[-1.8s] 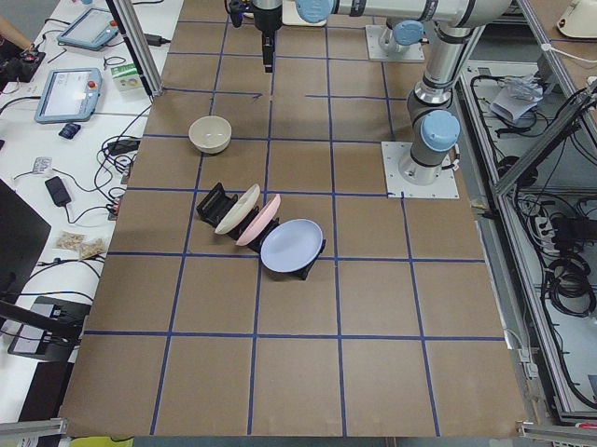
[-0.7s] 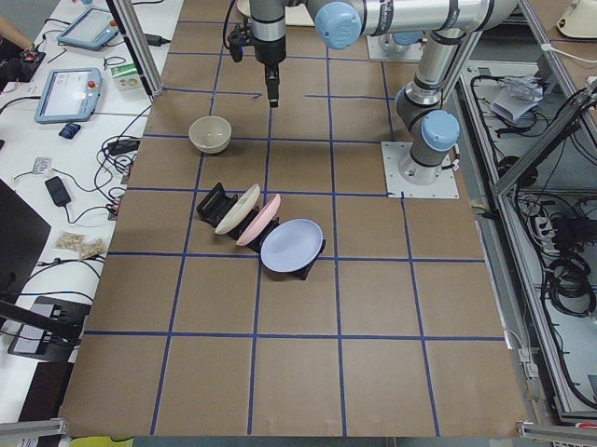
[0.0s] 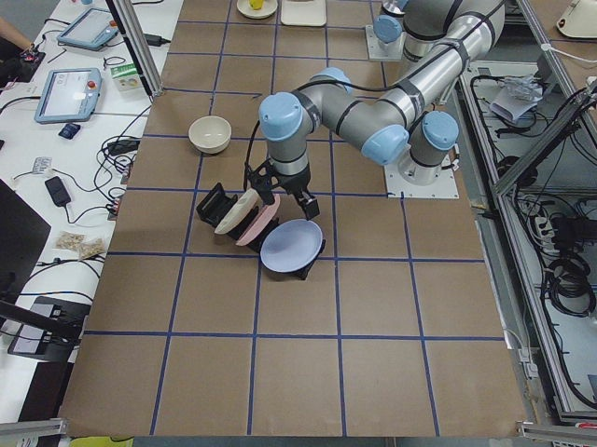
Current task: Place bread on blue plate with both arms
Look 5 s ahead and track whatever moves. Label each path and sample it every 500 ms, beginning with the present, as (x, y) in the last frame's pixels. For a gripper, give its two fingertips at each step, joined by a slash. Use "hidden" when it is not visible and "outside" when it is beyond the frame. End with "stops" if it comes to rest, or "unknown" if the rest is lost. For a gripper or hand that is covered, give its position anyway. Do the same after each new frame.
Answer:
blue plate: (292, 245) (292, 245) (292, 245) (292, 245) (292, 245) (292, 245) (292, 245) (289, 244) (289, 242) (292, 238) (294, 213)
robot's left gripper: (309, 218)/(292, 195) (326, 259)/(307, 239) (320, 272)/(301, 252) (314, 273)/(298, 256) (315, 270)/(302, 256) (317, 271)/(308, 262) (303, 264)/(301, 262) (302, 262)/(302, 262) (303, 262)/(303, 262) (308, 255)/(308, 255) (317, 242)/(317, 242)

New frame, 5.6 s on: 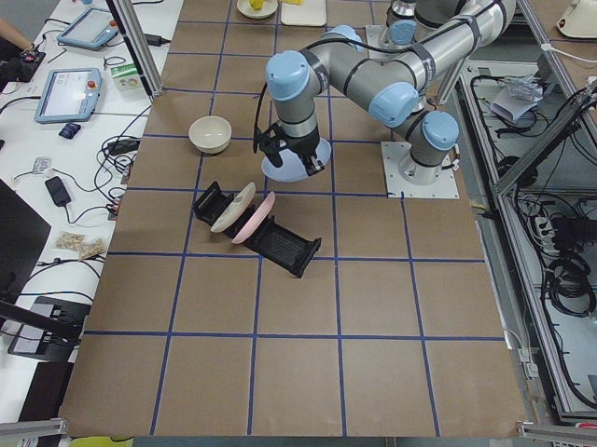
blue plate: (297, 159) (287, 115) (281, 86) stops
yellow ridged bread: (292, 1) (286, 3) (281, 10) (279, 25) (277, 40) (279, 57) (281, 74) (284, 90) stops
robot's left gripper: (310, 172)/(310, 172) (289, 119)/(289, 119) (280, 103)/(280, 103) (283, 101)/(283, 101) (279, 103)/(280, 97) (268, 104)/(269, 85) (274, 82)/(276, 64) (279, 72)/(281, 55) (274, 69)/(276, 50) stops
robot's right gripper: outside (279, 2)/(280, 1) (276, 9)/(276, 8) (275, 22)/(275, 21) (274, 41)/(274, 40) (274, 63)/(274, 62) (276, 81)/(276, 80) (278, 90)/(278, 89) (279, 93)/(281, 83) (279, 76)/(283, 62) (277, 28)/(282, 15)

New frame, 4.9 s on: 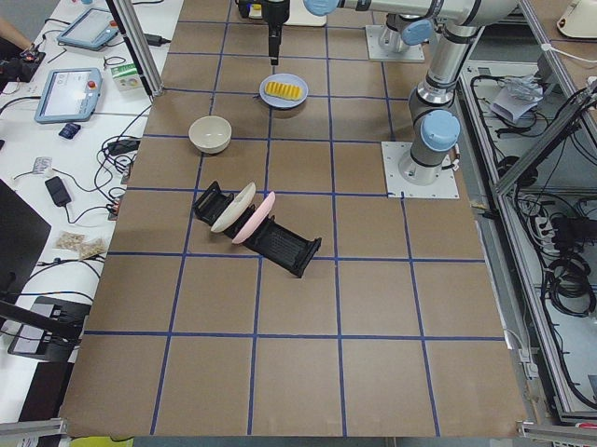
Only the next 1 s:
robot's right gripper: (277, 39)/(282, 26) (279, 8)/outside outside

